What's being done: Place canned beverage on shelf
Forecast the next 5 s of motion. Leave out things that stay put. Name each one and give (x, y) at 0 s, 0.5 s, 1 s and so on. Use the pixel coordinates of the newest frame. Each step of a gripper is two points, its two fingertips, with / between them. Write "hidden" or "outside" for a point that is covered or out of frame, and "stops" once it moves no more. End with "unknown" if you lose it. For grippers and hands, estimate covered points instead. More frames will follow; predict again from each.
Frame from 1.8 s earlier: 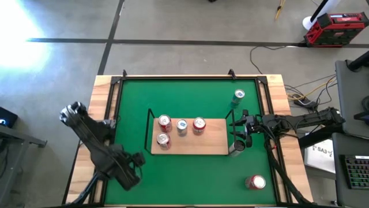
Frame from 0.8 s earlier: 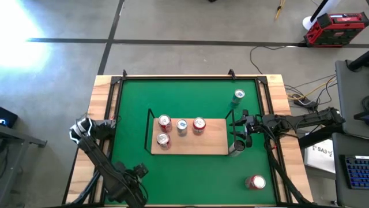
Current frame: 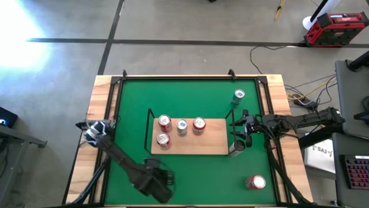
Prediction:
robot's left gripper: (152, 174)/(162, 175) (175, 165)/(184, 171) (174, 163)/(183, 169) (172, 164)/(182, 168) (169, 164)/(183, 170) (159, 163)/(173, 170) (130, 128)/(142, 132) (128, 102)/(138, 111) (133, 108)/(140, 112) (133, 101)/(140, 112) (138, 109)/(143, 121)

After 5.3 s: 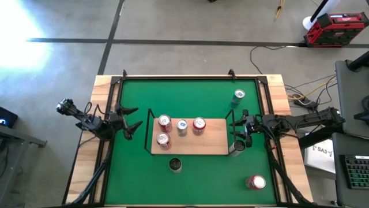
robot's right gripper: (229, 133)/(229, 126) (229, 133)/(229, 126) (229, 132)/(229, 125) (229, 132)/(229, 124) (236, 112)/(240, 107) (244, 107)/(250, 105) (247, 112)/(253, 111) (243, 113)/(250, 112) (237, 112)/(244, 111) (230, 112)/(237, 111) (223, 116)/(230, 115)

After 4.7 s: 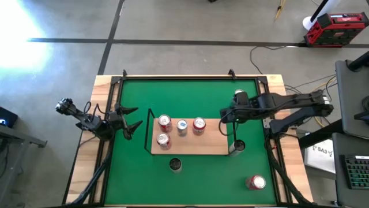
robot's right gripper: (227, 113)/(234, 112) (219, 116)/(226, 115) (217, 115)/(224, 111) (230, 110)/(237, 106) (235, 120)/(242, 117) (234, 115)/(242, 114) (234, 110)/(242, 110) (234, 105)/(242, 105) (239, 94)/(246, 97) (234, 92)/(242, 94) (235, 91)/(244, 94)

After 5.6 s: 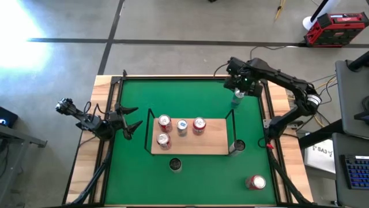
slim teal can: (237, 98) (237, 98) (238, 99) (238, 99) (238, 99) (237, 99) (232, 92) (227, 93) (221, 103) hidden hidden
robot's right gripper: (233, 91)/(241, 93) (233, 91)/(241, 94) (233, 89)/(242, 92) (234, 91)/(244, 95) (232, 92)/(243, 96) (232, 93)/(240, 96) (229, 86)/(237, 89) (225, 87)/(233, 87) (219, 101)/(226, 98) (217, 119)/(225, 114) (215, 133)/(222, 127)

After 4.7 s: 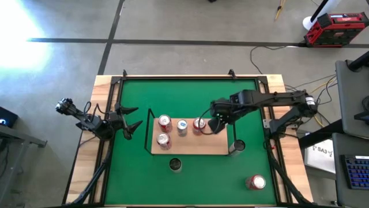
robot's right gripper: (216, 125)/(224, 121) (215, 137)/(222, 131) (209, 142)/(216, 135) (201, 144)/(207, 136) (192, 146)/(198, 137) (192, 145)/(196, 136) (190, 143)/(195, 133) (191, 146)/(198, 135) (190, 146)/(201, 137) (191, 147)/(203, 141) (188, 145)/(201, 140)

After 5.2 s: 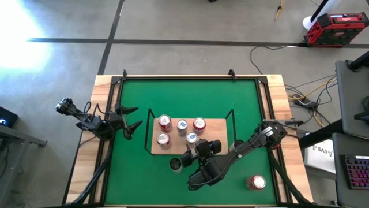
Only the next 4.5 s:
slim teal can: (191, 140) (191, 140) (191, 140) (189, 141) (185, 142) stops
robot's right gripper: (188, 144)/(200, 139) (185, 141)/(197, 136) (184, 139)/(196, 136) (185, 141)/(193, 138) (181, 141)/(190, 137) (178, 141)/(186, 136) (177, 142)/(186, 137) (177, 143)/(190, 136) (187, 150)/(199, 141) (218, 155)/(231, 149)

